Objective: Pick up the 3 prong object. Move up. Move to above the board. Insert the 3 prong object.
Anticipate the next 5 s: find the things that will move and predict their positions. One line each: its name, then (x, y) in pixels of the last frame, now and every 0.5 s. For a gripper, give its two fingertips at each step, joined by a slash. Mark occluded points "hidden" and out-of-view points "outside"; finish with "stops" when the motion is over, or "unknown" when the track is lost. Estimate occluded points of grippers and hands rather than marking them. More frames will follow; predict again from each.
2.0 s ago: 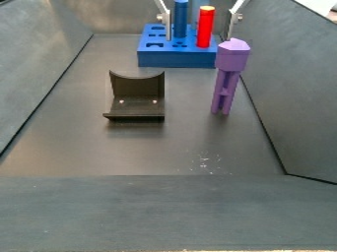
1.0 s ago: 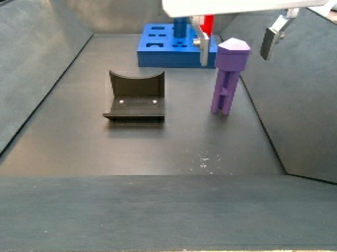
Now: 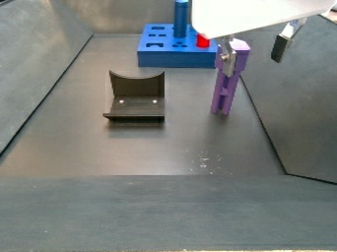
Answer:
purple three-prong object: (229, 73) (229, 73) (229, 73) (229, 73) (229, 73) (231, 74) (231, 67) (236, 42) (233, 18) (216, 8) (202, 0)
gripper: (230, 73)/(272, 61) (227, 66)/(267, 55) (218, 58)/(255, 48) (211, 58)/(248, 49) (221, 55)/(238, 51) (224, 56)/(241, 52) (224, 47)/(241, 44) (229, 21)/(247, 19) outside outside outside

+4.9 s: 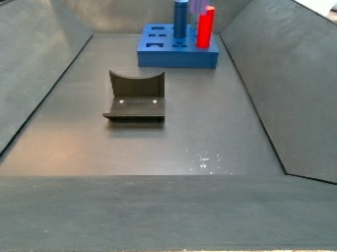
purple three-prong object: (202, 0) hidden hidden hidden hidden (179, 1) (181, 9) (182, 13) stops

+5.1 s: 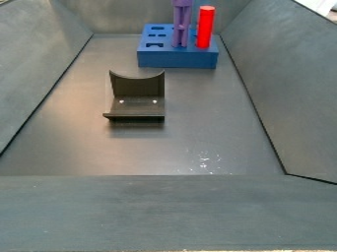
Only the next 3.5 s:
purple three-prong object: (182, 15) (183, 14) (183, 14) (182, 14) (181, 15) (182, 15) (186, 17) (190, 22)
blue board with holes: (178, 46) (178, 46) (178, 46) (178, 46) (178, 46) (179, 46) (183, 44) (187, 42)
red cylinder peg: (205, 27) (205, 27) (205, 27) (205, 27) (205, 27) (205, 27) (209, 26) (213, 24)
gripper: outside outside outside outside outside outside outside (184, 6)/(196, 4)

